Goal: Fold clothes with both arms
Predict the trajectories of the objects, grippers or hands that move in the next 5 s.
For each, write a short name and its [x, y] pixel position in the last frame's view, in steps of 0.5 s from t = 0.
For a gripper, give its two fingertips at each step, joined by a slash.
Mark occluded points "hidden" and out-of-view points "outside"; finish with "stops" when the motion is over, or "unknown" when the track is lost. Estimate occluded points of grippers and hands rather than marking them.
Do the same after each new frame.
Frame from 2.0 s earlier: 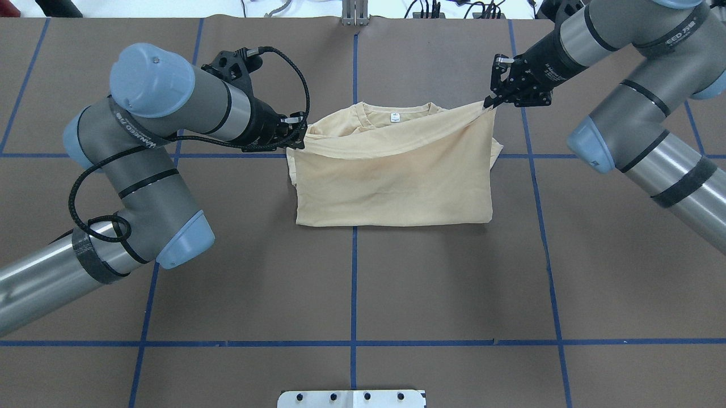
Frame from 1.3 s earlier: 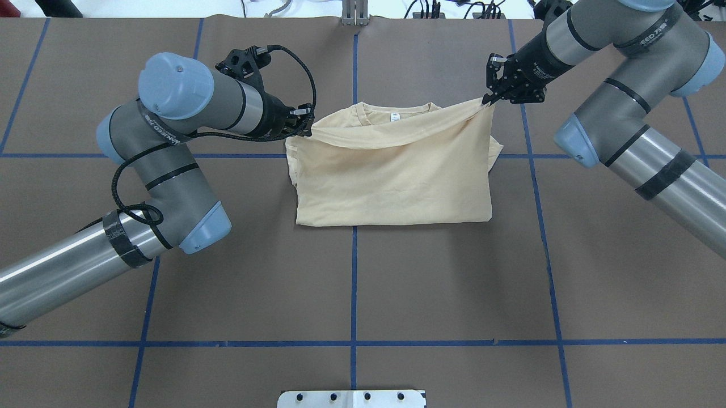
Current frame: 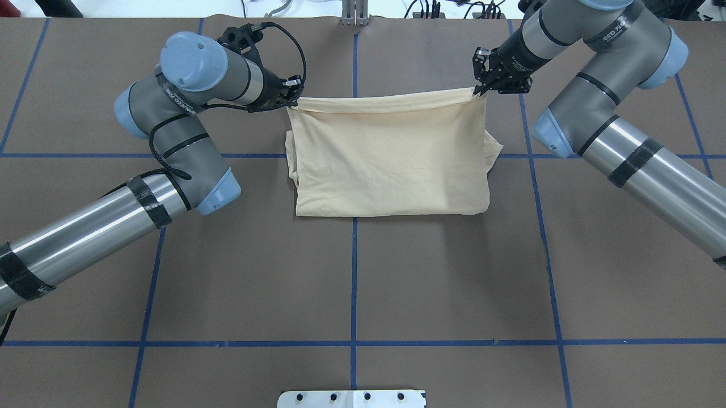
robot's left gripper: [295, 102]/[296, 102] [296, 102]/[297, 102] [294, 104]/[295, 104] [296, 105]/[296, 105] [306, 99]/[307, 98] [307, 99]/[310, 98] [294, 103]/[319, 92] [278, 105]/[316, 89] [267, 109]/[307, 92] stops
robot's right gripper: [477, 92]/[477, 93] [472, 96]/[473, 97] [473, 100]/[474, 101] [473, 99]/[474, 100] [463, 97]/[464, 97] [456, 98]/[463, 101] [449, 90]/[477, 104] [454, 102]/[489, 120] [463, 150]/[497, 169] [463, 180]/[498, 198] [460, 191]/[494, 208]

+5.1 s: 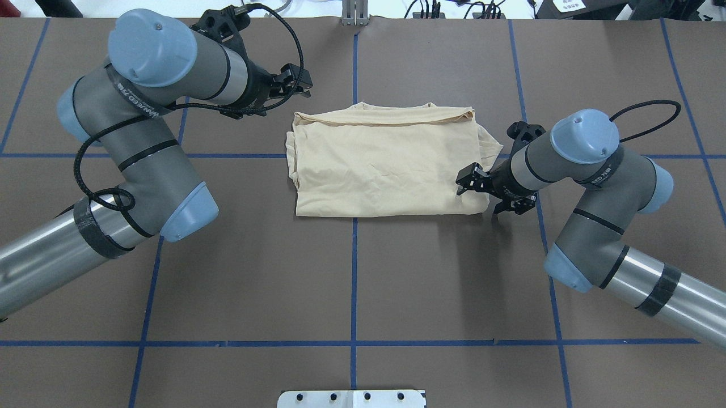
cream T-shirt: [389, 161] [389, 161] [388, 162] [388, 169] [383, 190] [382, 224] [381, 253] [383, 273] stops
robot's left gripper: [267, 110]/[307, 93] [267, 110]/[307, 93] [266, 110]/[306, 93] [266, 110]/[306, 93] [266, 109]/[306, 92] [266, 109]/[306, 91] [260, 112]/[300, 95] [257, 113]/[297, 96] [264, 132]/[304, 117] [272, 173]/[309, 161] [269, 200]/[304, 189]
robot's right gripper: [460, 192]/[494, 209] [462, 197]/[484, 208] [471, 204]/[472, 205] [464, 214]/[465, 215] [447, 253]/[448, 253] [415, 316]/[416, 317] [393, 361]/[395, 361] [384, 354]/[406, 366] [387, 294]/[428, 321] [413, 206]/[451, 231] [422, 171]/[458, 196]

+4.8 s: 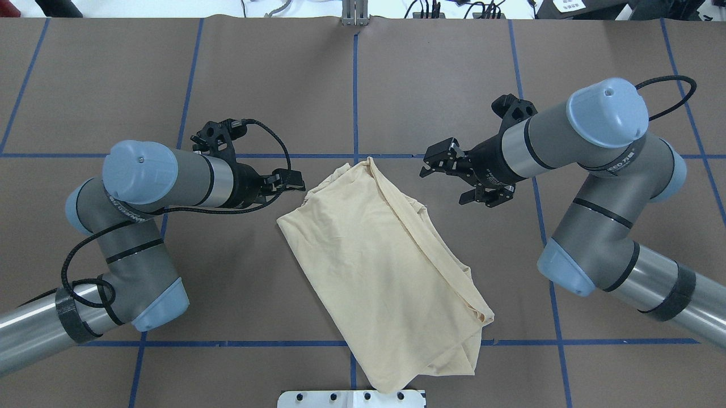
cream T-shirt: [383, 275] [383, 275] [383, 275] [383, 275] [383, 275] [383, 275] [379, 271] [369, 258] [351, 230] [338, 207] [331, 196]
robot's left gripper: [269, 189]/[304, 178] [268, 208]/[303, 198] [270, 211]/[303, 203] [275, 221]/[306, 214] [280, 221]/[304, 215] [289, 219]/[300, 217] [295, 215]/[296, 214] [287, 190]/[288, 190] [298, 147]/[299, 147] [296, 115]/[296, 114] [291, 104]/[292, 103]
robot's right gripper: [422, 179]/[458, 203] [421, 165]/[457, 190] [422, 163]/[457, 188] [423, 161]/[459, 187] [424, 160]/[460, 185] [426, 159]/[461, 184] [429, 157]/[464, 183] [433, 152]/[468, 178] [438, 148]/[472, 175] [444, 151]/[478, 177] [446, 154]/[480, 179]

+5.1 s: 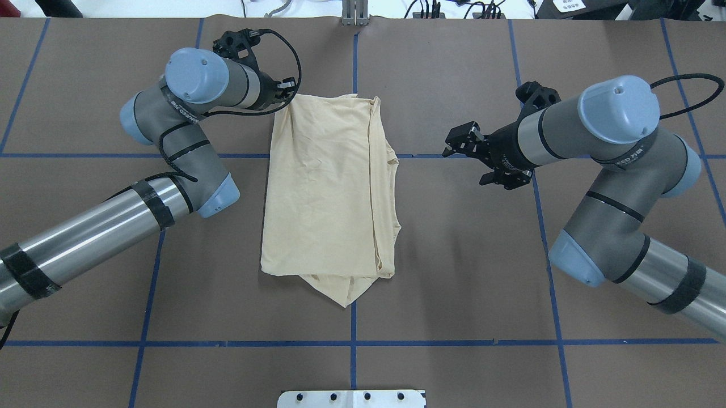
robot's left gripper: [290, 101]/[291, 101] [277, 95]/[284, 92] [259, 99]/[291, 88] [241, 122]/[276, 110] [239, 127]/[274, 114] [239, 129]/[273, 116] [235, 132]/[269, 119] stops
robot's right gripper: [445, 154]/[480, 180] [444, 157]/[478, 182] [431, 168]/[466, 193] [398, 203]/[434, 224] [372, 232]/[408, 256] [361, 232]/[393, 261] [363, 235]/[393, 264] [368, 239]/[399, 268] [368, 242]/[399, 271] stops

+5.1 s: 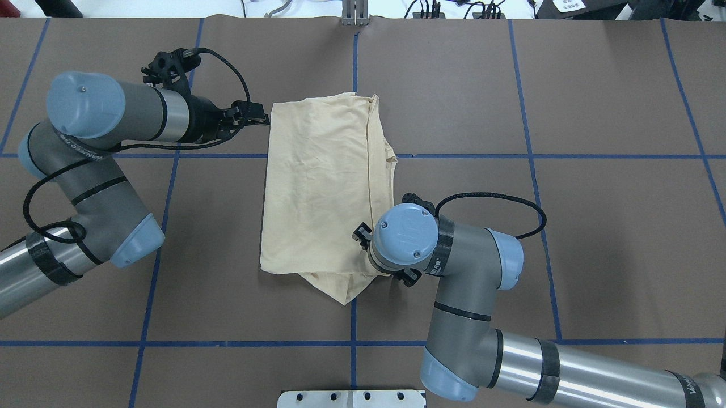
robot's left gripper: [234, 133]/[268, 121] [233, 134]/[268, 121] [233, 134]/[268, 122] [233, 134]/[267, 122] [233, 134]/[268, 122] [233, 135]/[268, 122] [250, 156]/[284, 141] [256, 204]/[289, 186] [263, 249]/[296, 230] [263, 263]/[298, 244] [263, 271]/[297, 253]
robot's right gripper: [366, 247]/[397, 275] [368, 250]/[390, 270] [366, 251]/[382, 265] [365, 251]/[381, 265] [367, 253]/[377, 262] [369, 256]/[371, 257] [369, 253]/[371, 254] [371, 252]/[373, 254] [372, 250]/[374, 251] stops

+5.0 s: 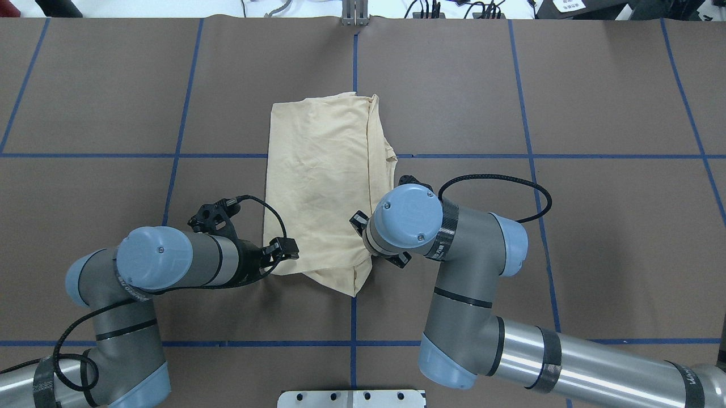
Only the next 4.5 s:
cream T-shirt: [329, 194] [329, 193] [329, 193] [330, 206] [332, 224] [332, 236] [333, 212] [334, 202] [332, 195] [329, 190]
robot's left gripper: [263, 270]/[297, 252] [265, 275]/[298, 258] [282, 269]/[287, 266] [287, 272]/[288, 271] [301, 302]/[302, 302] [303, 324]/[305, 323] [293, 280]/[294, 279] [283, 234]/[285, 233] [279, 192]/[280, 191] [280, 172]/[282, 171]
robot's right gripper: [372, 245]/[374, 247] [372, 244]/[374, 246] [373, 243]/[375, 245] [383, 248]/[384, 250] [380, 275]/[382, 277] [387, 287]/[389, 288] [394, 241]/[397, 242] [377, 201]/[380, 202] [368, 166]/[370, 168] [350, 153]/[352, 154]

